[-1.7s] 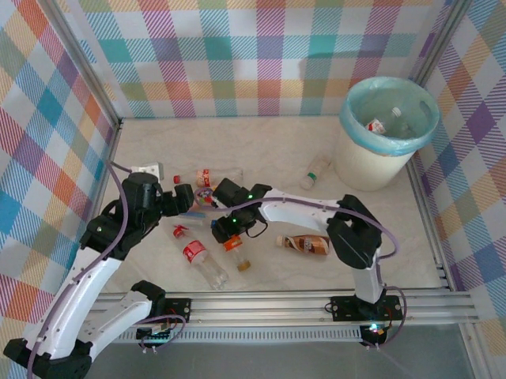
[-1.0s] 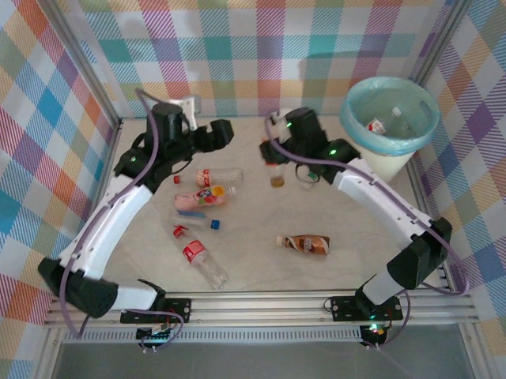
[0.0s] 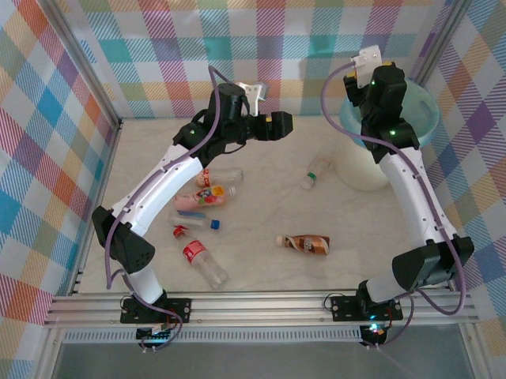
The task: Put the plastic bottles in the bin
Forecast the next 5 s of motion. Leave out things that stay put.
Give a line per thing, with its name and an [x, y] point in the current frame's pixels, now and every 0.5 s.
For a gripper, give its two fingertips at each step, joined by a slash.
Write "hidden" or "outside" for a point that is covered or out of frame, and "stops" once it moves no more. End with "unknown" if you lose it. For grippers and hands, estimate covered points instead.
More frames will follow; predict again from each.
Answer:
robot's left gripper: [270, 121]/[292, 123] [269, 120]/[291, 122] [268, 122]/[290, 124] [258, 126]/[281, 129] [218, 160]/[243, 165] [142, 188]/[171, 183] [139, 213]/[164, 199] [139, 226]/[163, 209] [134, 231]/[158, 213] [134, 231]/[158, 213] [126, 216]/[150, 198]
robot's right gripper: [356, 74]/[381, 66] [356, 77]/[385, 68] [350, 79]/[380, 70] [324, 86]/[351, 75] [274, 159]/[292, 143] [223, 217]/[238, 203] [201, 237]/[217, 222] [194, 260]/[210, 245] [188, 262]/[204, 247] [190, 261]/[202, 250] [190, 254]/[201, 244]

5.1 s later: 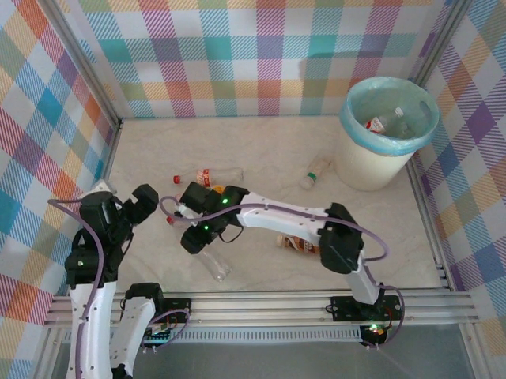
clear bottle with red label and red cap: [200, 249] [243, 168] [322, 93] [365, 71] [371, 78] [375, 106] hidden hidden [383, 129] stops
robot's left gripper: [123, 209]/[147, 192] [137, 161]/[159, 148] [235, 138]/[260, 139] [261, 143]/[286, 146] [258, 151]/[283, 154] [257, 150]/[282, 153] [257, 151]/[282, 155] [257, 152]/[282, 155] [227, 150]/[256, 156] [199, 189]/[227, 198] [158, 197]/[185, 189]
robot's right gripper: [190, 247]/[201, 236] [233, 169]/[245, 160] [312, 95]/[328, 87] [350, 72]/[370, 65] [350, 80]/[373, 71] [350, 81]/[382, 69] [350, 79]/[377, 72] [341, 112]/[365, 107] [293, 129]/[316, 119] [264, 204]/[281, 196] [220, 180]/[235, 167]

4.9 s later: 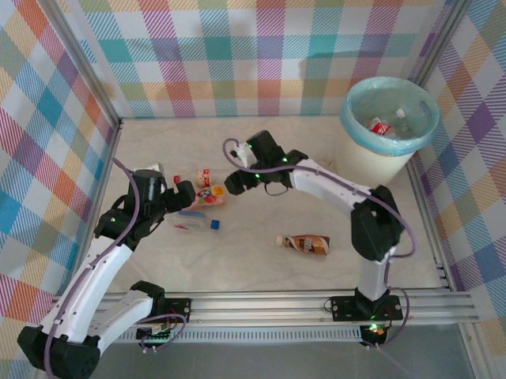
clear bottle with red-orange label and red cap: [210, 177] [210, 177] [210, 177] [211, 176] [219, 172] [226, 139] [297, 80] [356, 84] hidden [386, 110] [386, 110]
robot's left gripper: [158, 196]/[186, 189] [162, 199]/[188, 191] [163, 202]/[189, 194] [162, 204]/[188, 195] [162, 204]/[188, 195] [161, 187]/[186, 178] [188, 151]/[212, 147] [218, 156]/[242, 155] [216, 156]/[241, 155] [215, 158]/[240, 158] [219, 165]/[243, 166]
robot's right gripper: [228, 186]/[244, 175] [209, 181]/[221, 163] [211, 184]/[221, 166] [220, 184]/[228, 171] [228, 187]/[234, 176] [231, 157]/[240, 147] [283, 102]/[297, 93] [356, 92]/[379, 87] [363, 92]/[392, 87] [348, 101]/[373, 100] [297, 161]/[319, 157]

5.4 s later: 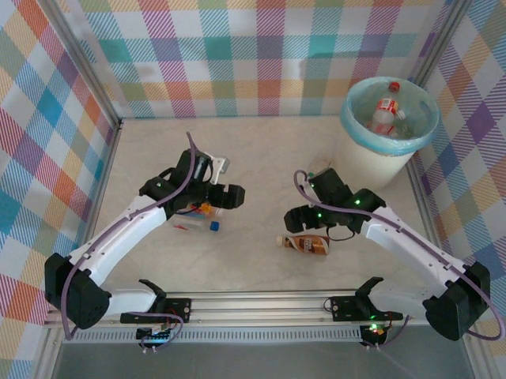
brown coffee bottle: [304, 244] [304, 244] [315, 241] [326, 237] [339, 235] [356, 238] [352, 244] [350, 232] [357, 177] [364, 122] [363, 81]
robot's left gripper: [219, 190]/[241, 196] [226, 213]/[236, 239] [225, 222]/[229, 253] [223, 224]/[226, 256] [222, 222]/[226, 254] [223, 223]/[226, 254] [222, 224]/[226, 255] [223, 223]/[226, 255] [226, 212]/[232, 242] [246, 173]/[258, 200] [247, 169]/[261, 195]
robot's right gripper: [289, 223]/[311, 217] [290, 249]/[302, 228] [282, 257]/[286, 239] [286, 257]/[288, 240] [296, 215]/[316, 199] [338, 215]/[366, 222] [344, 225]/[366, 239] [340, 225]/[356, 236] [344, 198]/[359, 204] [378, 96]/[399, 98] [355, 65]/[377, 64]

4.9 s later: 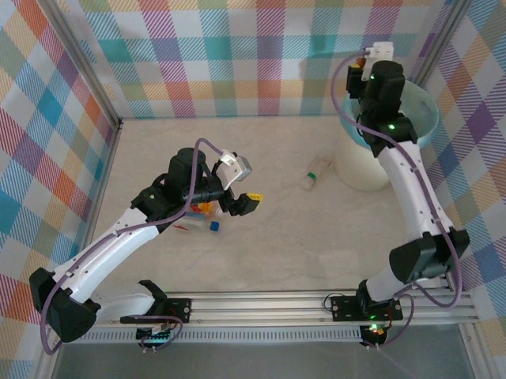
brown coffee bottle: [363, 81] hidden hidden [365, 104] [363, 104] [363, 104] [363, 104] [363, 104] [363, 104] [363, 104] hidden
pink bottle with white cap: [195, 201] [195, 201] [195, 201] [195, 201] [195, 201] [195, 201] [196, 201] [198, 197] [203, 151] [324, 76] [359, 74]
robot's left gripper: [248, 170]/[261, 196] [248, 170]/[261, 196] [247, 170]/[261, 196] [233, 167]/[252, 187] [176, 174]/[205, 176] [146, 210]/[174, 201] [145, 212]/[173, 202] [145, 211]/[173, 201] [143, 191]/[171, 183] [181, 162]/[206, 160] [201, 160]/[226, 161]
robot's right gripper: [358, 67]/[380, 66] [346, 65]/[378, 61] [348, 57]/[374, 53] [299, 94]/[322, 90] [235, 155]/[253, 147] [195, 196]/[211, 184] [194, 209]/[210, 197] [199, 205]/[210, 194] [206, 162]/[219, 150] [318, 91]/[340, 86] [346, 87]/[370, 85]

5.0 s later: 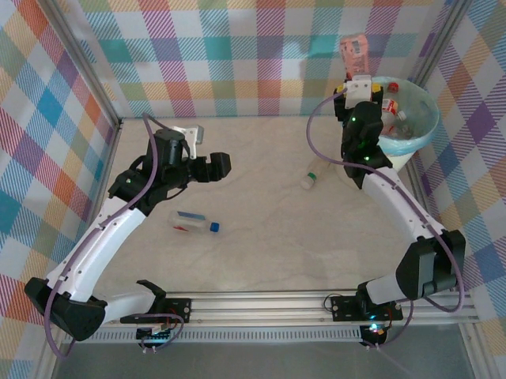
clear bottle with red-orange label and red cap: [387, 110] [387, 110] [385, 105] hidden hidden hidden [387, 104] [386, 104] [390, 110] [396, 119] hidden
pink bottle with white cap: [359, 74] [365, 88] [364, 102] [363, 106] [365, 107] [368, 107] [372, 107] [368, 106] [368, 108] [368, 116] [362, 127]
cream bin with blue liner: [384, 133] [384, 133] [384, 133] [384, 133] [384, 133] [384, 133] [384, 133] [383, 133] [385, 137] [384, 145] [373, 150]
robot's right gripper: [346, 87]/[370, 85] [351, 85]/[380, 85] [355, 92]/[386, 93] [363, 61]/[398, 65] [337, 87]/[358, 87] [334, 101]/[353, 102] [337, 119]/[357, 118] [340, 118]/[352, 117] [339, 122]/[346, 121] [339, 126]/[340, 126] [329, 137]/[329, 137]

